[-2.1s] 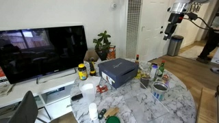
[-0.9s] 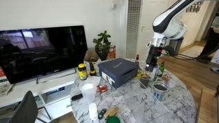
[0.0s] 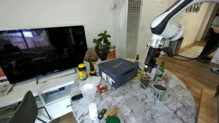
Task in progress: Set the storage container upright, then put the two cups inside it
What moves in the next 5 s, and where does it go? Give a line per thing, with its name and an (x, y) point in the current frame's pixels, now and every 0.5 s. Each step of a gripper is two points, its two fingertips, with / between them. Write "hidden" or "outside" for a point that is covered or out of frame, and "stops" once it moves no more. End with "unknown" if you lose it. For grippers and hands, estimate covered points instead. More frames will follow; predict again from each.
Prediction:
gripper: (150, 73)/(146, 72) (153, 82)/(149, 81) (153, 91)/(148, 90) (147, 92)/(143, 90) (142, 90)/(140, 89) (137, 89)/(136, 89) (137, 91)/(136, 90) (136, 93)/(135, 93) (134, 94)/(134, 95) stops

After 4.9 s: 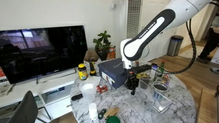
gripper: (134, 94)/(133, 95) (136, 92)/(131, 95) (136, 76)/(130, 81) (143, 66)/(142, 70) (144, 65)/(143, 69) (143, 67)/(143, 69) (147, 69)/(147, 71) (146, 71)/(146, 73) (146, 74)/(146, 76) (146, 75)/(146, 75) (145, 73)/(145, 73)

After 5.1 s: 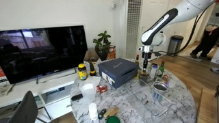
clear cup with dark contents: (143, 78) (143, 69) (146, 67) (148, 76) (143, 85) (139, 87) (140, 90) (139, 92) stops
gripper: (145, 72)/(145, 72) (145, 63)/(145, 63) (148, 60)/(148, 60) (147, 68)/(147, 68) (143, 77)/(143, 77) (140, 80)/(140, 80) (141, 83)/(141, 83) (141, 85)/(141, 85) (141, 83)/(140, 85) (142, 73)/(141, 75) (156, 70)/(158, 72)

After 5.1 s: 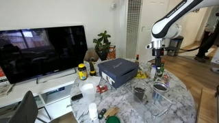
silver cup with blue and green stripes: (159, 91) (159, 91) (159, 91) (159, 91) (157, 88) (157, 80) (158, 75) (159, 86) (160, 90) (159, 95) (158, 99)
gripper: (158, 71)/(159, 73) (161, 79)/(162, 81) (160, 82)/(161, 85) (160, 84)/(160, 85) (158, 83)/(158, 83) (159, 72)/(159, 73) (159, 64)/(159, 64) (159, 77)/(159, 77) (158, 81)/(158, 81) (160, 85)/(160, 86) (157, 88)/(158, 88)

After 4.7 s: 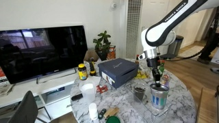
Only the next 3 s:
silver cup with blue and green stripes: (159, 97) (158, 99) (156, 102) (155, 104) (155, 105) stops
gripper: (159, 86)/(159, 87) (158, 89)/(158, 89) (158, 93)/(158, 93) (157, 96)/(157, 96) (156, 97)/(156, 97) (157, 97)/(156, 99) (155, 86)/(154, 91)

